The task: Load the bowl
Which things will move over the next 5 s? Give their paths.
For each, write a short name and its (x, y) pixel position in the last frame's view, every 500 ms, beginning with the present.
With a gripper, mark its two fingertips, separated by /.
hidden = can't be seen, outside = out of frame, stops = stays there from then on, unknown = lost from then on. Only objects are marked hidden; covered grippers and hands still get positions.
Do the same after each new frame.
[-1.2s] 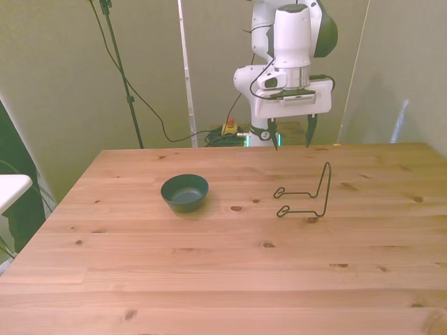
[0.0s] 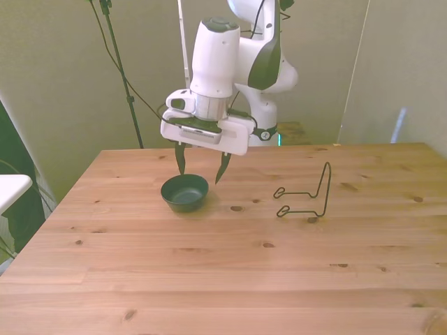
dark green bowl: (184, 193) (184, 193) (184, 193) (184, 193) (184, 193) (184, 193) (184, 192) (217, 162) (261, 142) (287, 150) (305, 163)
gripper: (186, 171)/(216, 179) (189, 183)/(219, 191) (189, 185)/(219, 192) (188, 190)/(217, 198) (187, 188)/(215, 196) (196, 191)/(212, 195) (203, 193)/(209, 195) (237, 168)/(237, 168) (285, 119)/(285, 119) (309, 133)/(309, 133) (317, 149)/(317, 149)

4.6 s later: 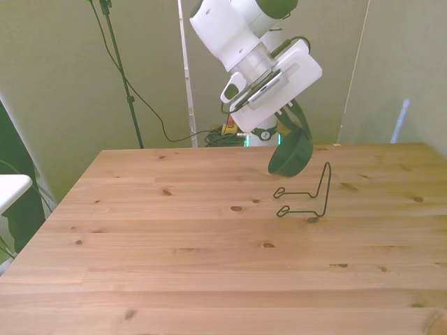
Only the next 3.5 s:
dark green bowl: (291, 153) (308, 165) (306, 181) (306, 184) (306, 188) (305, 188) stops
gripper: (309, 137)/(309, 137) (322, 149)/(322, 149) (320, 164)/(320, 164) (323, 167)/(323, 167) (322, 172)/(322, 172) (321, 173)/(321, 173) (319, 174)/(319, 174) (305, 172)/(314, 170)

